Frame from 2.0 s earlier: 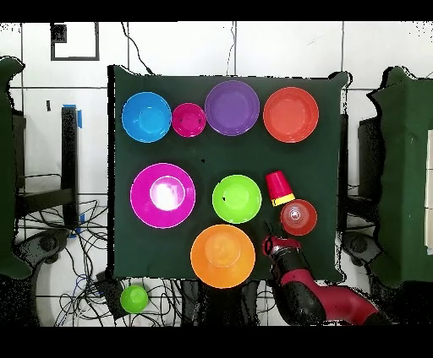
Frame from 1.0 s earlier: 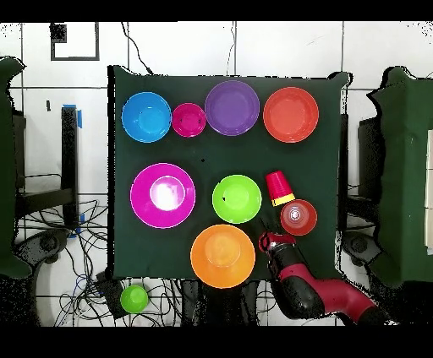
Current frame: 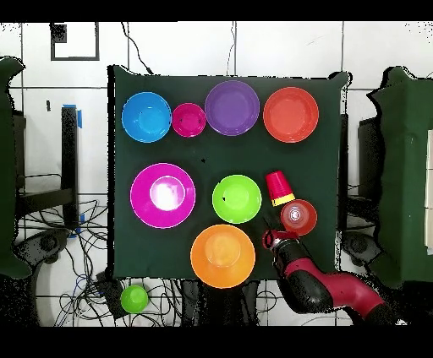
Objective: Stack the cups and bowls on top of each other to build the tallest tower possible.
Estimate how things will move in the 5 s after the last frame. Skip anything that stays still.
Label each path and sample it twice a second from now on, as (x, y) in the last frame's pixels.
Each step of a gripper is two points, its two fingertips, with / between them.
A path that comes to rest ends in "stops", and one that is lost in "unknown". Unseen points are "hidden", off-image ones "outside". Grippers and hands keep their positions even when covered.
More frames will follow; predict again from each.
gripper: (266, 217)/(276, 218) (269, 215)/(279, 216) (274, 211)/(284, 212) (279, 207)/(289, 208) (280, 203)/(289, 205) (275, 203)/(285, 205) (274, 202)/(283, 204) (275, 197)/(285, 198) (284, 194)/(295, 195) (288, 192)/(299, 193) (288, 187)/(299, 188)

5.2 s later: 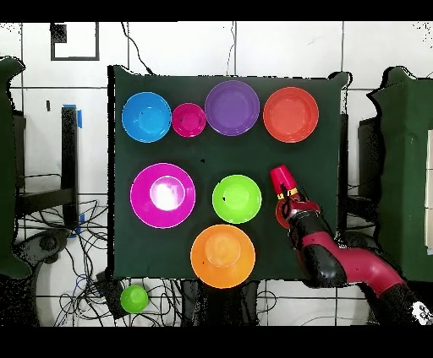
nested red and yellow cups: (284, 182) (285, 181) (288, 180) (294, 177) (296, 176) (295, 177) (294, 177) (291, 176) (287, 175) stops
gripper: (286, 185)/(297, 186) (274, 184)/(285, 185) (272, 186)/(283, 187) (282, 188)/(293, 189) (298, 188)/(309, 190) (301, 188)/(312, 190) (291, 188)/(301, 190) (280, 188)/(290, 190) (271, 191)/(281, 192) (271, 194)/(281, 195) (279, 196)/(288, 198)

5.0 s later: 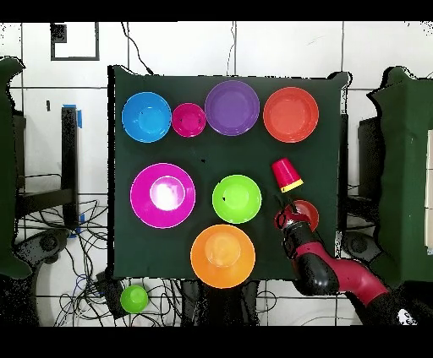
nested red and yellow cups: (287, 176) (287, 176) (287, 176) (287, 176) (287, 176) (287, 176) (287, 175) (287, 173) (287, 171) (286, 168) (284, 166)
gripper: (280, 197)/(289, 198) (280, 200)/(289, 201) (275, 197)/(284, 198) (276, 194)/(285, 195) (278, 190)/(287, 192) (280, 185)/(288, 187) (282, 181)/(290, 182) (282, 178)/(290, 180) (283, 176)/(291, 177) (280, 172)/(290, 173) (277, 171)/(287, 171)

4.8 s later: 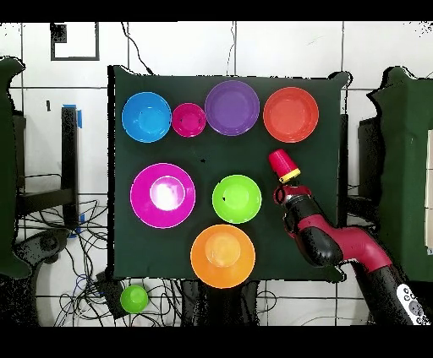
nested red and yellow cups: (284, 166) (285, 166) (285, 165) (285, 165) (285, 165) (289, 166) (287, 163) (284, 161) (294, 155) (295, 152) (276, 150)
gripper: (277, 171)/(288, 171) (279, 172)/(289, 172) (280, 170)/(290, 171) (278, 171)/(287, 172) (277, 171)/(286, 171) (281, 170)/(281, 170) (278, 168)/(278, 168) (275, 167)/(275, 167) (287, 160)/(287, 160) (285, 158)/(285, 158) (265, 156)/(265, 156)

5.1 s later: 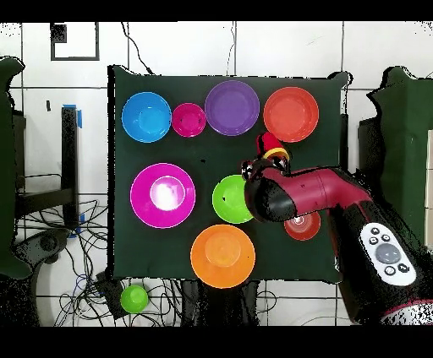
nested red and yellow cups: (272, 149) (266, 153) hidden (286, 165) (289, 157) (295, 148) (295, 132) (286, 112) (273, 103) (262, 104) (244, 107)
gripper: (259, 155)/(259, 155) (255, 159)/(255, 159) (268, 170)/(268, 170) (274, 166)/(274, 166) (276, 154)/(276, 154) (281, 149)/(281, 149) (281, 127)/(281, 127) (270, 105)/(270, 105) (257, 98)/(257, 98) (247, 100)/(247, 100) (230, 105)/(230, 105)

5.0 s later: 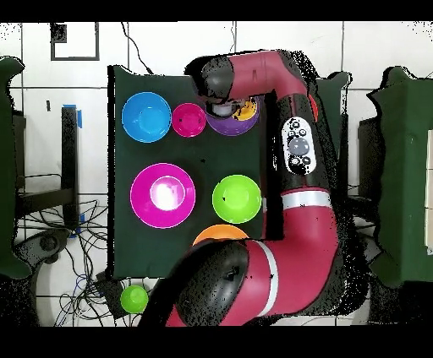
nested red and yellow cups: (244, 107) (225, 107) (211, 109) (196, 108) (190, 106) (190, 105) (193, 106) (194, 107) (194, 108) (194, 110) (194, 113)
small pink bowl: (189, 120) (189, 120) (189, 120) (189, 120) (189, 120) (187, 113) (189, 108) (190, 107) (190, 107) (191, 109) (193, 111)
gripper: (232, 104)/(232, 104) (214, 106)/(214, 106) (200, 108)/(200, 108) (183, 107)/(183, 107) (179, 103)/(179, 103) (181, 100)/(181, 100) (184, 101)/(184, 101) (185, 102)/(185, 102) (186, 102)/(186, 102) (185, 109)/(185, 109) (187, 111)/(187, 111)

